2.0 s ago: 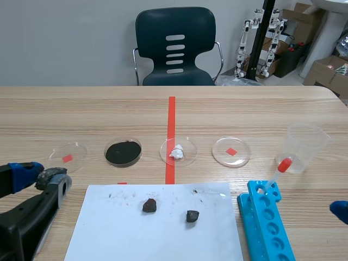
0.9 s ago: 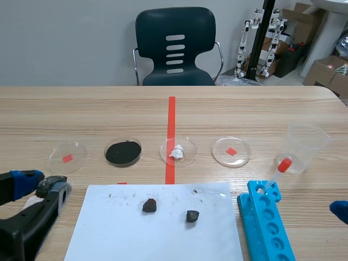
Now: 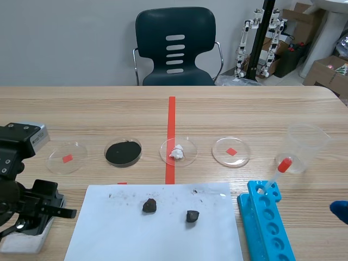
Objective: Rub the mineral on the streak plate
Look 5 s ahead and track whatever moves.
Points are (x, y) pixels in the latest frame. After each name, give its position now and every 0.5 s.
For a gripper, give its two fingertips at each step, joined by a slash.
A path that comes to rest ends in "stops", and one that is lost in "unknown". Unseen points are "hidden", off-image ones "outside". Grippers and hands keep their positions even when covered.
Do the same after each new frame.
robot's left gripper: (47, 202)/(59, 204) (43, 198)/(54, 198) (34, 202)/(45, 202) (37, 202)/(48, 203) (35, 203)/(45, 203) (32, 204)/(43, 204) (34, 201)/(44, 201) (30, 202)/(41, 202) (38, 201)/(49, 201) (21, 200)/(32, 201) (45, 199)/(55, 199)

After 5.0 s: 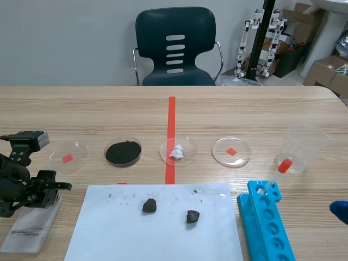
dark grey mineral: hidden hidden hidden hidden hidden hidden (50, 176) (48, 186) stops
robot's left gripper: (45, 199)/(55, 199) (27, 200)/(38, 200) (34, 201)/(44, 201) (47, 196)/(57, 196) (47, 151)/(57, 152) (40, 135)/(52, 138) (42, 173)/(55, 180) (42, 179)/(54, 188) stops

